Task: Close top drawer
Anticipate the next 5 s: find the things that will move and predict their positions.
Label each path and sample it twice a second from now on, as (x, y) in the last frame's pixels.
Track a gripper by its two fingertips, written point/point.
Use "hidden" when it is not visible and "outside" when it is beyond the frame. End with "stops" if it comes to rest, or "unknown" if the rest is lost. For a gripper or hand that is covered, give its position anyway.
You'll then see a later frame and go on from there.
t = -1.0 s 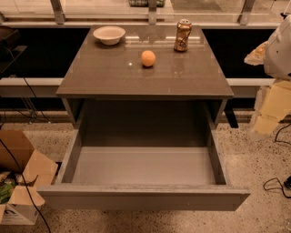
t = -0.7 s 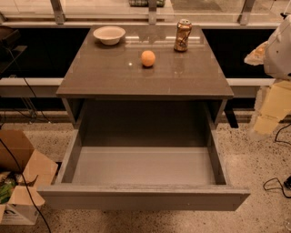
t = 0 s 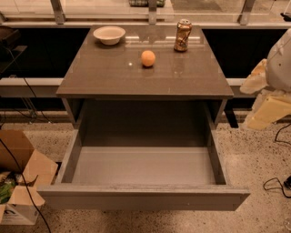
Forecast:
gray drawer: (145, 157) (145, 157) (145, 157) (145, 157) (145, 157) (145, 157) (145, 155) (145, 153) (145, 153) (145, 146) (145, 141)
robot gripper with yellow fingers: (241, 90)/(245, 126) (255, 128)/(257, 144) (262, 155)/(263, 163) (259, 173)/(262, 180) (246, 186)/(250, 192) (231, 201)/(234, 207) (214, 204)/(217, 210) (202, 202)/(206, 209) (203, 202)/(206, 208) (199, 192)/(201, 198) (196, 183)/(198, 189)

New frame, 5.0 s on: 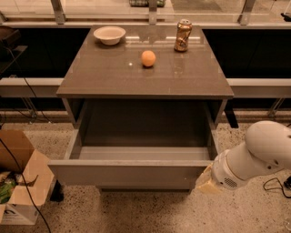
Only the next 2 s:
gray drawer: (145, 141) (145, 133) (145, 130) (145, 120) (145, 110)
robot gripper with yellow fingers: (196, 183)/(198, 189) (193, 171)/(195, 176) (187, 157)/(187, 163) (188, 139)/(183, 166) (191, 120)/(181, 163)

